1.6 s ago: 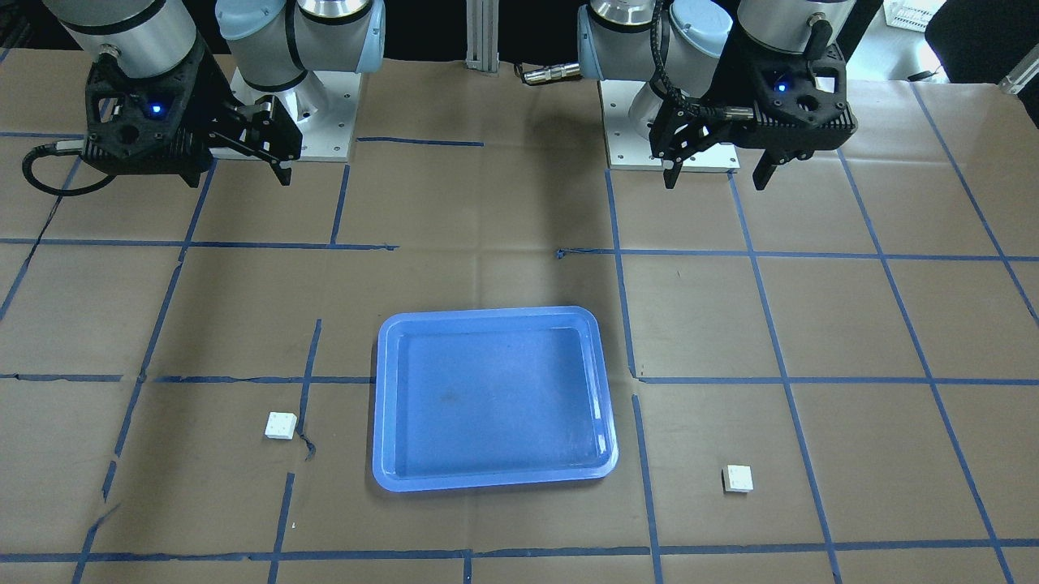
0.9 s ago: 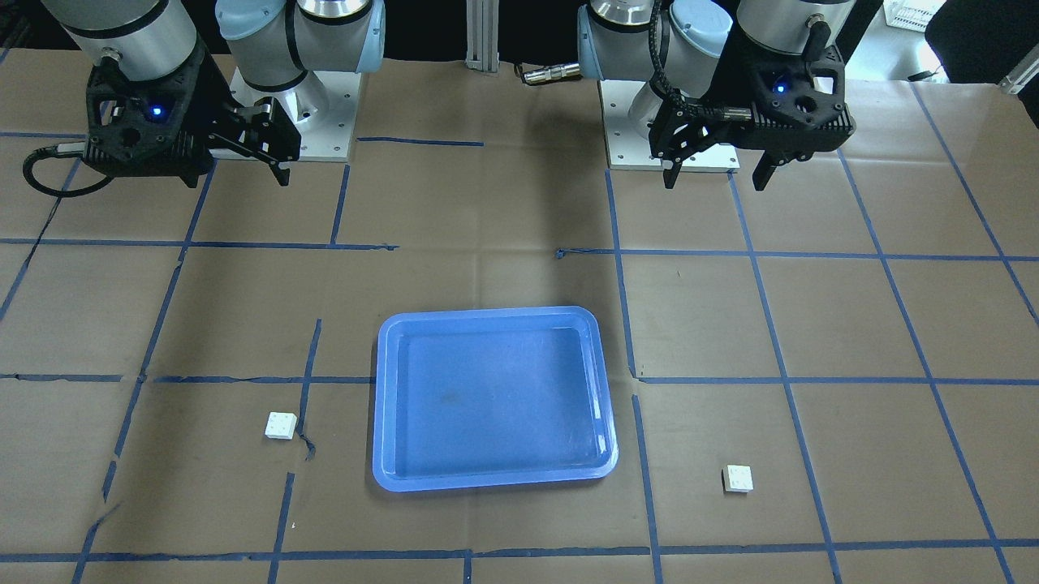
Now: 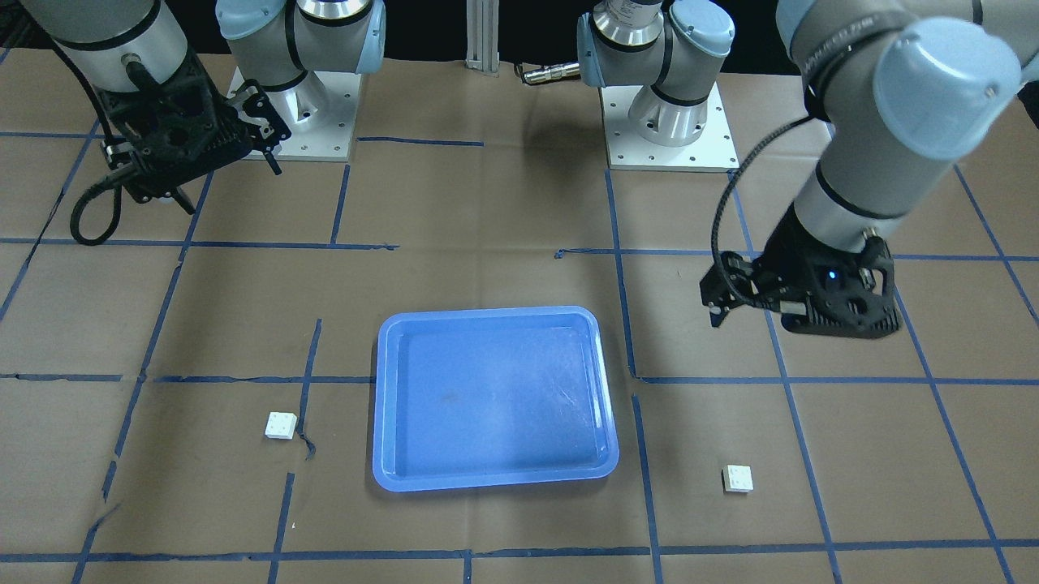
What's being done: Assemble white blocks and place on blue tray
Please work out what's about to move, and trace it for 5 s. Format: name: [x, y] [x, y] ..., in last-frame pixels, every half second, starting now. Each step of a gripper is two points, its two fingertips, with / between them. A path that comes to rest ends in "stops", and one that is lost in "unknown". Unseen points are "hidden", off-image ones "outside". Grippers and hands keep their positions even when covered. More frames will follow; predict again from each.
small white block: [281, 425] [281, 425] [281, 425] [281, 425] [281, 425] [281, 425] [281, 425] [281, 426] [281, 430] [261, 440] [253, 444]
small white block: [737, 479] [736, 479] [734, 480] [732, 480] [734, 480] [659, 448] [568, 408] [513, 384] stops
robot's left gripper: [792, 327]/[715, 321] [783, 463]/[717, 454] [759, 474]/[699, 464] [744, 478]/[703, 471] [744, 486]/[720, 479] [638, 472]/[620, 452] [526, 411]/[519, 390] [512, 395]/[508, 374] [513, 395]/[509, 370] [529, 403]/[517, 347] [614, 302]/[589, 241]
robot's right gripper: [273, 175]/[194, 211] [224, 214]/[179, 280] [199, 268]/[178, 340] [224, 323]/[203, 393] [269, 363]/[249, 424] [285, 380]/[270, 438] [292, 388]/[277, 442] [290, 401]/[277, 445] [283, 420]/[276, 442] [269, 431]/[261, 455] [244, 435]/[237, 459]

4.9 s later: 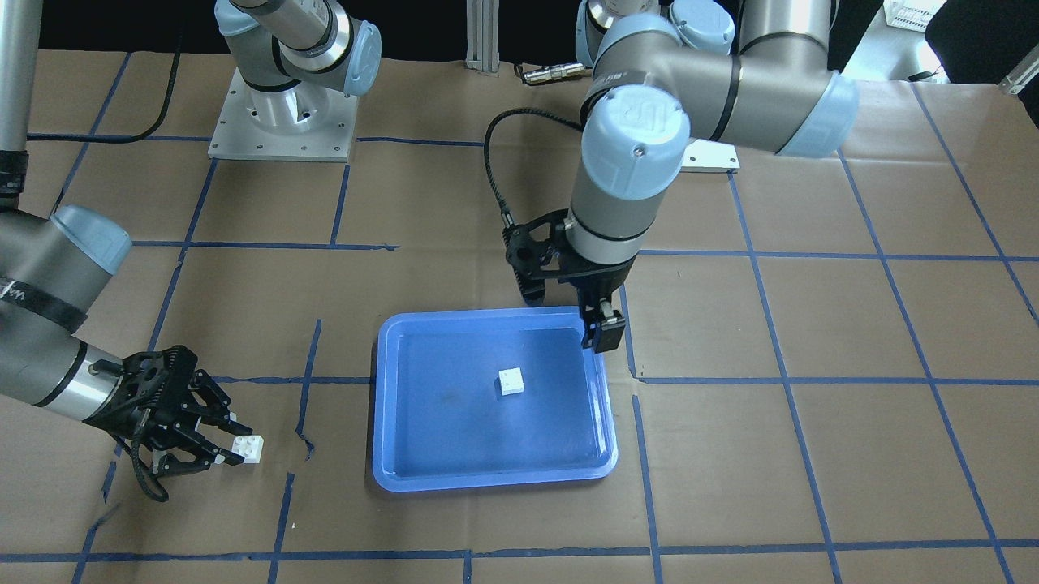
small white block: [247, 448] [271, 435] [295, 422] [320, 409] [412, 392] [448, 390] [469, 391] [481, 388] [487, 386] stops
robot's left gripper: [588, 340]/[566, 280] [678, 235]/[630, 183] [747, 201]/[668, 181] [764, 197]/[683, 195] [755, 205]/[675, 201] stops
robot's right gripper: [250, 437]/[243, 460] [239, 430]/[232, 454] [239, 427]/[232, 451] [310, 399]/[304, 424] [416, 379]/[412, 403] [457, 379]/[453, 401] [473, 382]/[470, 403] [486, 373]/[484, 394] [488, 375]/[487, 396] stops

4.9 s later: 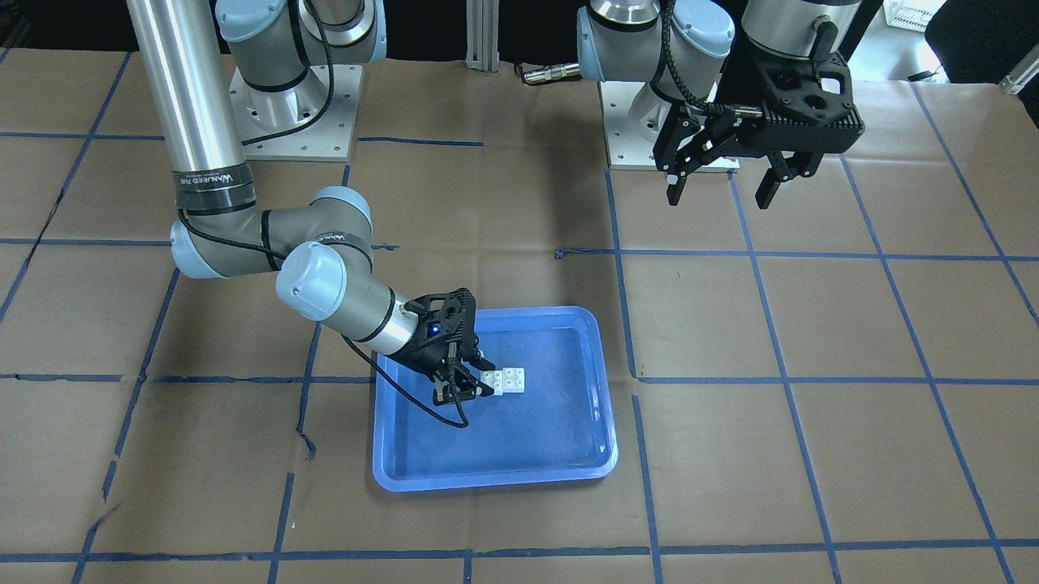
robot's right gripper: [492, 372]/[491, 392] [496, 370]/[494, 391] [495, 370]/[494, 390] [495, 368]/[493, 388] [495, 368]/[493, 388] [495, 364]/[493, 391] [495, 362]/[492, 393] [473, 357]/[457, 413] [394, 340]/[353, 397] [308, 272]/[236, 305] [306, 209]/[224, 216]

